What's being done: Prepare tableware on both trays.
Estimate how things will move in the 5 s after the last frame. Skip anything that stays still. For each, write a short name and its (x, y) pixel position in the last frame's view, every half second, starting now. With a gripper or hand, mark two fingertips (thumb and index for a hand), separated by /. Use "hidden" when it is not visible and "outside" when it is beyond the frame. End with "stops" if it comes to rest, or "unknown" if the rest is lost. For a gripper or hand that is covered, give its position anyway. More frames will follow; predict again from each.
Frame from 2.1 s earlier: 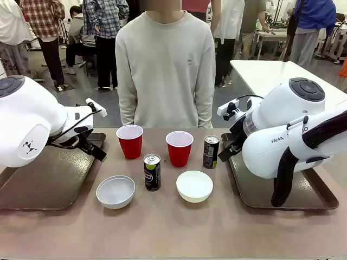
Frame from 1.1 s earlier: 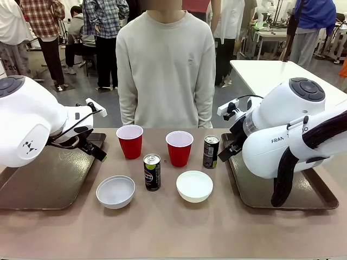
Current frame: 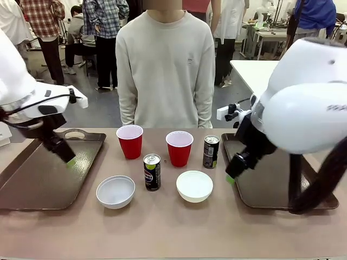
red plastic cup: (179, 148) (179, 148) (179, 148) (179, 148) (179, 148) (179, 148) (179, 148) (179, 143) (175, 118) (172, 93) (171, 74)
hand on the right: outside outside outside outside outside outside outside (184, 109)/(181, 120) (182, 97)/(171, 107) (180, 86)/(162, 94) (177, 77)/(158, 85)
robot's left gripper: (74, 163)/(56, 147) (73, 161)/(55, 148) (49, 125)/(41, 136) (28, 144)/(27, 160) (33, 147)/(27, 161) (33, 149)/(28, 164) (32, 149)/(27, 164) (32, 149)/(27, 164) (30, 139)/(17, 148) (69, 146)/(45, 142) (103, 163)/(79, 155)
robot's right gripper: (248, 166)/(228, 179) (247, 167)/(228, 178) (275, 154)/(270, 144) (297, 173)/(294, 157) (305, 167)/(301, 151) stops

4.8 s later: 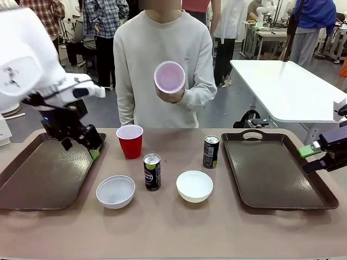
red plastic cup: (170, 77) (192, 82) (271, 130) (274, 138) (275, 141) stops
red plastic cup: (130, 141) (130, 141) (130, 141) (130, 141) (130, 141) (130, 141) (130, 141) (129, 141) (95, 140) (57, 147) (57, 149)
pale gray bowl: (115, 192) (115, 192) (115, 192) (115, 192) (115, 192) (116, 190) (112, 175) (86, 161) (66, 161) (53, 171) (56, 175)
hand on the left: outside outside outside outside outside outside (121, 112)/(118, 122) (131, 127)/(117, 137) (107, 137)/(87, 142) (75, 148)/(53, 145) (63, 128)/(46, 132)
hand on the right: (179, 79)/(156, 87) (191, 84)/(185, 92) (254, 124)/(280, 127) (248, 121)/(262, 119) outside outside outside outside outside outside outside
robot's left gripper: (93, 154)/(68, 147) (114, 172)/(92, 165) (111, 175)/(89, 167) (114, 191)/(95, 184) (109, 193)/(102, 190) (106, 187)/(105, 186) (102, 180)/(101, 179) (79, 156)/(78, 156) (54, 162)/(53, 162) (40, 170)/(38, 169) (43, 173)/(42, 173)

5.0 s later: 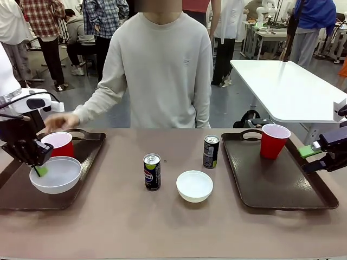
black Pepsi can: (152, 172) (152, 172) (152, 172) (152, 172) (152, 172) (152, 172) (152, 172) (152, 172) (152, 172) (152, 172) (151, 161)
hand on the right: outside outside outside outside outside outside outside (198, 127)/(203, 132) (178, 111)/(176, 121) (157, 148)/(156, 165) (151, 151)/(151, 170)
robot's left gripper: (43, 173)/(42, 173) (49, 168)/(47, 168) (46, 179)/(45, 179) (48, 180)/(36, 181) (49, 165)/(29, 166) (40, 141)/(27, 152) (21, 134)/(28, 153) (26, 138)/(32, 157) stops
robot's right gripper: (304, 170)/(300, 154) (304, 170)/(300, 154) (304, 170)/(300, 154) (304, 170)/(300, 154) (304, 170)/(300, 154) (304, 170)/(300, 154) (304, 170)/(300, 154) (311, 164)/(296, 154) (273, 167)/(246, 165) (255, 157)/(226, 159) (257, 160)/(228, 161)

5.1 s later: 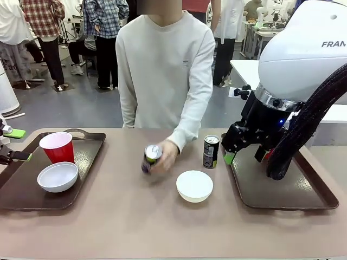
red plastic cup: (275, 141) (275, 141) (275, 141) (275, 141) hidden hidden hidden hidden (290, 140) stops
black Pepsi can: (151, 159) (159, 62) (162, 65) (189, 99) (238, 136) hidden hidden hidden (257, 151) stops
hand on the right: (150, 149)/(151, 168) (170, 57)/(149, 66) (170, 62)/(153, 66) (188, 96)/(185, 98) (232, 135)/(242, 137) (240, 142)/(252, 142) (223, 127)/(232, 125) outside outside outside outside
robot's right gripper: (257, 160)/(228, 161) (242, 169)/(214, 172) (228, 172)/(201, 176) (241, 178)/(212, 182) (294, 192)/(258, 198) (286, 194)/(252, 200) (273, 188)/(239, 192) (244, 187)/(215, 189) (233, 175)/(205, 177) (234, 177)/(206, 179) (227, 180)/(200, 181)

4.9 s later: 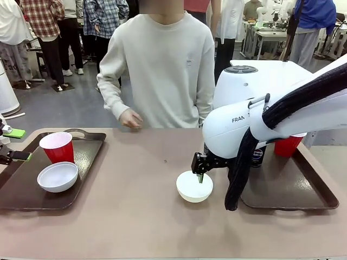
black Pepsi can: (211, 152) hidden (207, 149) (163, 59) (146, 63) (80, 121) (76, 136) stops
white bowl: (195, 186) (195, 186) (195, 186) (195, 186) (195, 186) (195, 186) (195, 186) (195, 186) (193, 180) (204, 178) (232, 170)
hand on the left: (143, 120)/(140, 127) (202, 136)/(202, 152) (209, 136)/(213, 152) (155, 56)/(173, 61) (137, 61)/(155, 61) (87, 116)/(70, 117) (83, 133)/(65, 131) (81, 122)/(70, 119) outside outside outside
robot's right gripper: (229, 180)/(201, 180) (223, 181)/(196, 181) (256, 196)/(222, 201) (258, 198)/(223, 201) (255, 197)/(220, 201) (238, 182)/(208, 179) (218, 184)/(196, 181) (212, 183)/(200, 183) (208, 182)/(206, 181) (218, 179)/(217, 179) (249, 173)/(247, 173)

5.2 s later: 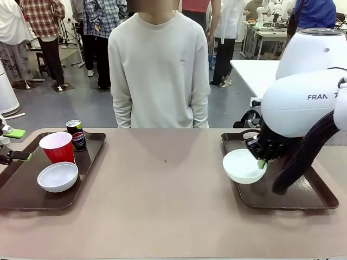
white bowl: (245, 166) (254, 165) (254, 170) (255, 174) (255, 178) stops
robot's right gripper: (261, 167)/(259, 167) (269, 163)/(268, 163) (269, 169)/(268, 169) (268, 177)/(267, 177) (270, 178)/(267, 178) (276, 174)/(261, 175) (295, 166)/(268, 169) (299, 166)/(270, 170) (300, 167)/(271, 171) (275, 168)/(249, 166) (269, 125)/(266, 96)

